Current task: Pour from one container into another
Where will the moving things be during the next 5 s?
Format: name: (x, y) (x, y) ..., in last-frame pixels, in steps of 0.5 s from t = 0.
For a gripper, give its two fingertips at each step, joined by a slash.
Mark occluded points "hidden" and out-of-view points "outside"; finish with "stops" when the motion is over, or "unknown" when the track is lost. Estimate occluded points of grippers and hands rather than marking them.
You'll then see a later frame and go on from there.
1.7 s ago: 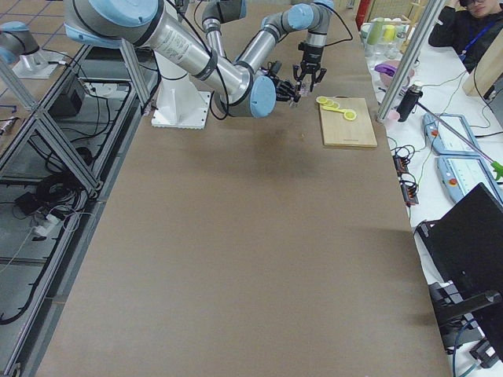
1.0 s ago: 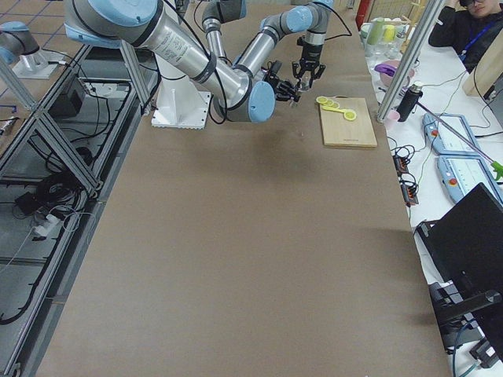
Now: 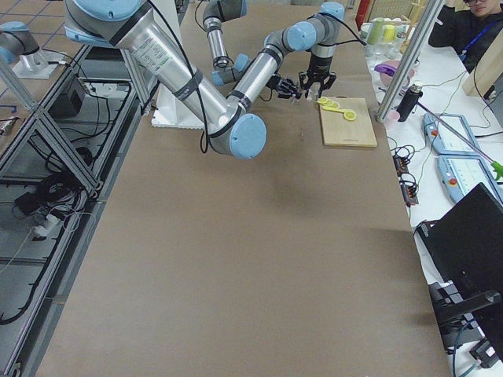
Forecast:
clear glass cup: (313, 93) (310, 108) (306, 124) hidden hidden hidden hidden hidden hidden hidden hidden
metal jigger: (296, 93) (298, 80) (299, 67) (299, 55) (298, 43) (296, 31) (292, 24) (286, 24) (283, 25) (280, 27) (278, 30)
robot's left gripper: (302, 95)/(301, 98) (303, 83)/(301, 86) (304, 69)/(302, 72) (304, 55)/(302, 57) (306, 36)/(304, 39) (301, 29)/(300, 31) (293, 27)/(292, 29) (287, 26)/(286, 27) (283, 28)/(283, 30) stops
robot's right gripper: (307, 97)/(318, 97) (301, 110)/(313, 109) (299, 126)/(310, 124) (300, 145)/(311, 143) (295, 157)/(306, 155) (290, 155)/(301, 155) (283, 150)/(293, 151) (277, 151)/(287, 151) (274, 152)/(284, 153) stops

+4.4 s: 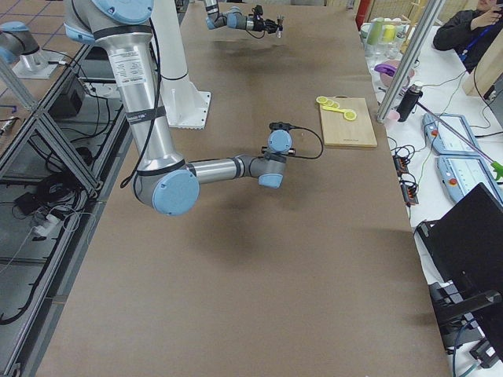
robot's left gripper: (281, 29)/(282, 30) (280, 30)/(281, 32) (280, 32)/(280, 34) (279, 33)/(280, 35) (279, 33)/(280, 35) (277, 31)/(279, 37) (275, 26)/(277, 34) (274, 21)/(276, 28) (272, 18)/(274, 26) (273, 23)/(274, 33) (278, 26)/(277, 36)
robot's right gripper: (274, 154)/(284, 154) (274, 154)/(284, 154) (271, 153)/(287, 154) (270, 150)/(290, 151) (274, 145)/(293, 146) (277, 136)/(297, 138) (290, 128)/(309, 134) (316, 119)/(336, 128) (341, 116)/(361, 129) (365, 138)/(381, 157) (361, 171)/(367, 194)

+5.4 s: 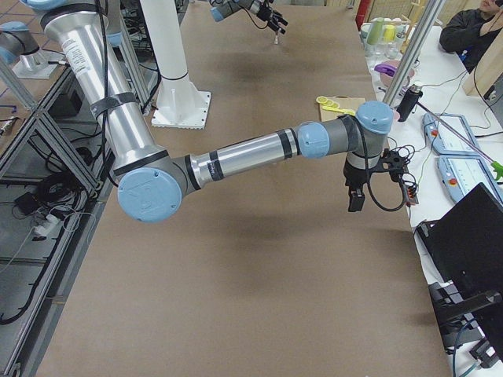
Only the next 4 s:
robot's left gripper: (288, 26)/(285, 33) (296, 20)/(295, 26) (296, 8)/(296, 16) outside/(291, 3) outside outside outside outside outside
robot's right gripper: (348, 187)/(351, 211) (334, 201)/(338, 225) (318, 226)/(323, 253) (308, 226)/(310, 254) (307, 225)/(309, 253) (305, 227)/(307, 255) (304, 227)/(306, 255) stops

